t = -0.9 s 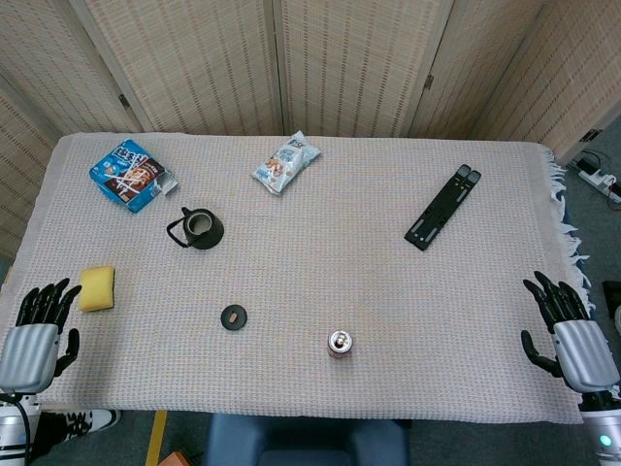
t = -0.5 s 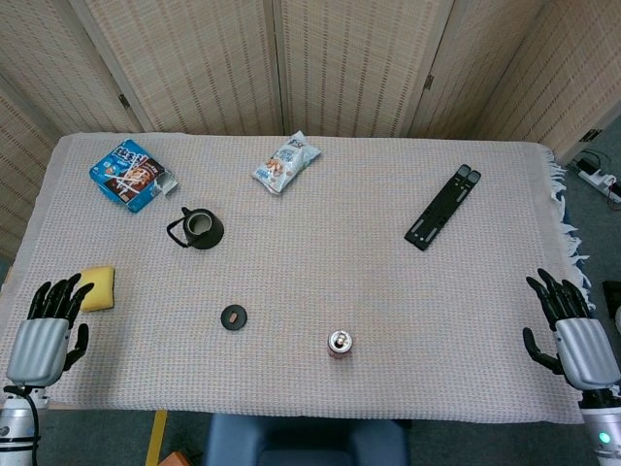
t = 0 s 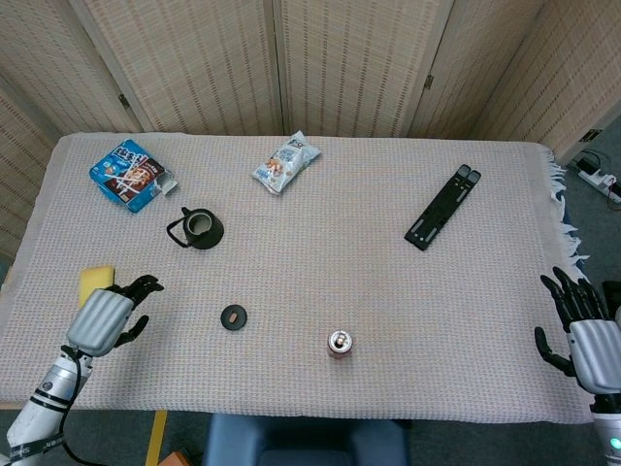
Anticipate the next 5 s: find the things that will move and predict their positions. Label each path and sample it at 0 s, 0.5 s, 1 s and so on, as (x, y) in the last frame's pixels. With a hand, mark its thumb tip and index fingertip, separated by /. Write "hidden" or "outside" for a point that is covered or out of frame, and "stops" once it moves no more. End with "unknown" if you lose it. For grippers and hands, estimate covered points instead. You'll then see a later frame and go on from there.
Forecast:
black round teapot lid: (234, 317) (234, 317) (234, 317) (234, 317) (236, 318) (235, 319) (236, 314) (235, 275) (224, 236) (206, 220) (200, 220)
left hand: (146, 317)/(162, 288) (185, 329)/(208, 302) (217, 330)/(243, 305) (231, 324)/(251, 307) (233, 321)/(247, 312) (233, 321)/(243, 315) (233, 317)/(242, 310) (232, 278)/(242, 269) (222, 239)/(231, 230) (205, 223)/(215, 211) (199, 221)/(208, 208)

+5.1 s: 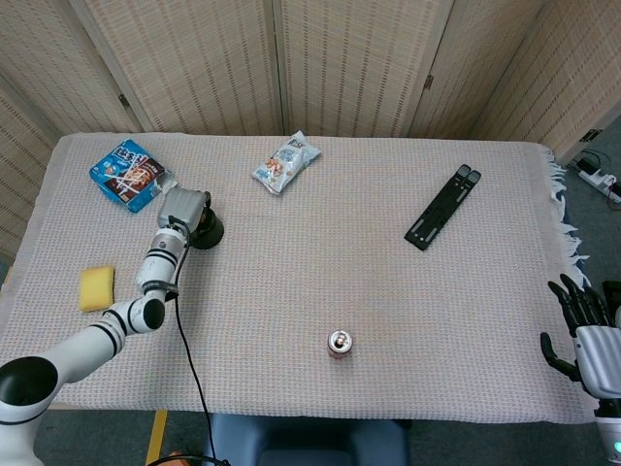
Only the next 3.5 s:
left hand: (198, 221)/(207, 209) (200, 223)/(213, 193) (206, 226)/(222, 186) (209, 238)/(220, 199) (220, 240)/(221, 205) (218, 237)/(219, 204) (193, 229)/(201, 192) (170, 237)/(166, 191)

